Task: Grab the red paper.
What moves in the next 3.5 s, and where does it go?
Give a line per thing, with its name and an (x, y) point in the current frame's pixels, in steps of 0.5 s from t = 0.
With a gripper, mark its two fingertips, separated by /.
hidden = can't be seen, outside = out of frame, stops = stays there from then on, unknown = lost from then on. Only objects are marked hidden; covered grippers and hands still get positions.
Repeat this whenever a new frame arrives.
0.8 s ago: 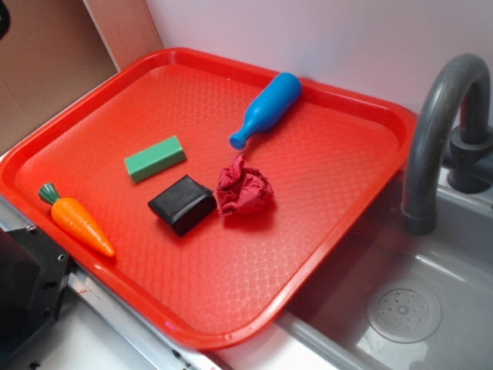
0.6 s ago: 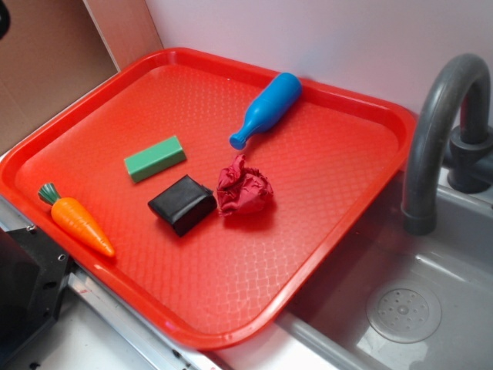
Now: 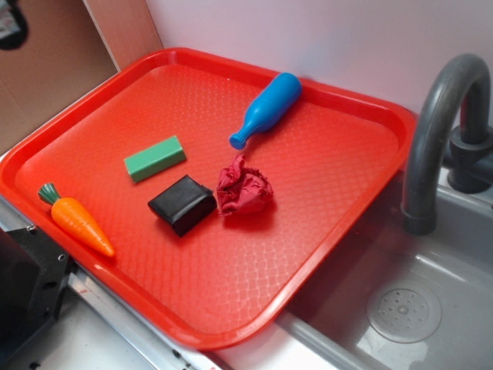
crumpled red paper: (244, 188) (244, 188) (244, 188) (245, 188) (249, 187) (236, 164) (212, 125) (189, 86)
robot's right gripper: (30, 11)/(43, 45) (171, 51)/(158, 100) (217, 105)/(203, 151) (240, 157)/(232, 199) (252, 188)/(243, 228) (257, 197)/(250, 229) (255, 202)/(249, 229) (172, 96)/(178, 117)

